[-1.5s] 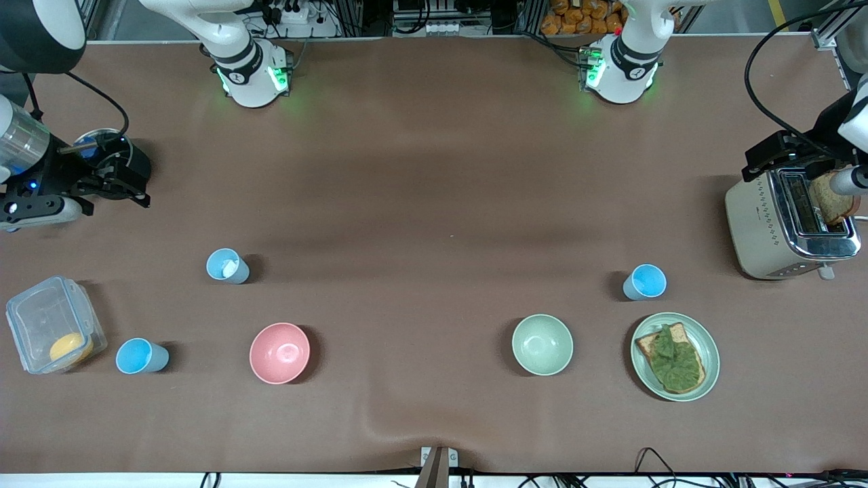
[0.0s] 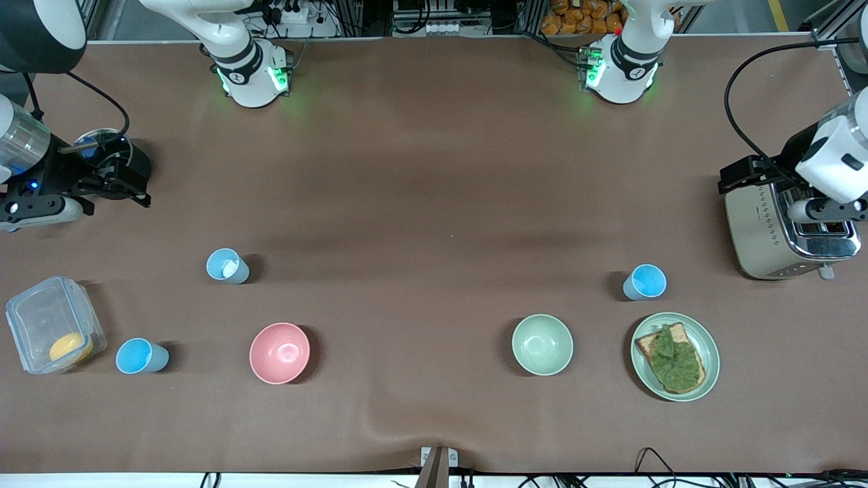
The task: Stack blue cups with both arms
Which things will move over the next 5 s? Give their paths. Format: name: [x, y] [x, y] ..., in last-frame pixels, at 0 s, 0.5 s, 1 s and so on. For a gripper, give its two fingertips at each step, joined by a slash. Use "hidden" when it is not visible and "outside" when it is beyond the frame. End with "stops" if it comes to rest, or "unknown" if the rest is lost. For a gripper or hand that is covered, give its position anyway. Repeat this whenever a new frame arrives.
pale blue cup: [226, 266] [226, 266] [226, 266] [228, 266] [231, 267] hidden hidden hidden [422, 212] [423, 225] [424, 230]
robot's left gripper: [722, 190]/[775, 187] [695, 214]/[743, 212] [671, 237]/[714, 234] [664, 258]/[703, 255] [652, 274]/[689, 271] [644, 281]/[680, 278] [656, 287]/[679, 285] [664, 290]/[666, 289] [668, 293]/[670, 293] [679, 288]/[681, 288] [650, 273]/[652, 273]
robot's right gripper: [95, 210]/[146, 203] [140, 223]/[188, 215] [188, 250]/[230, 246] [214, 261]/[252, 257] [229, 258]/[258, 256] [241, 264]/[242, 264] [251, 262]/[252, 262] [371, 221]/[372, 222] [434, 204]/[435, 204] [440, 227]/[441, 227] [434, 231]/[439, 232]

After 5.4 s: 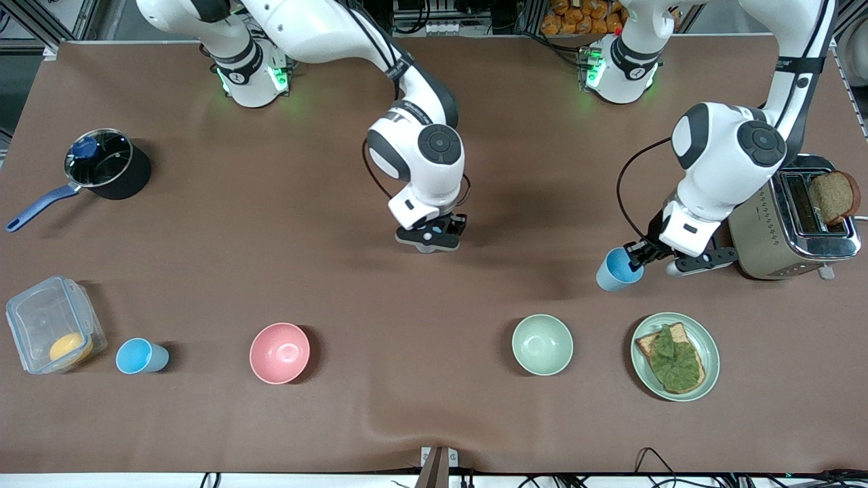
bright blue cup: [618, 268] [560, 251] [501, 233] [452, 221] [429, 220] [425, 222] stops
robot's left gripper: [633, 269]/[635, 269] [594, 262]/[596, 261] [519, 237]/[521, 237] [460, 216]/[462, 216] [442, 214]/[443, 213] [436, 216]/[437, 215] [429, 221]/[445, 217] [449, 247]/[487, 235] [553, 274]/[595, 255] [657, 263]/[704, 245] [725, 218]/[778, 205]
robot's right gripper: [417, 233]/[443, 237] [330, 245]/[375, 247] [210, 268]/[258, 261] [151, 248]/[199, 239] [113, 217]/[163, 209] [85, 202]/[137, 192] [91, 205]/[142, 196] [76, 208]/[129, 201] stops

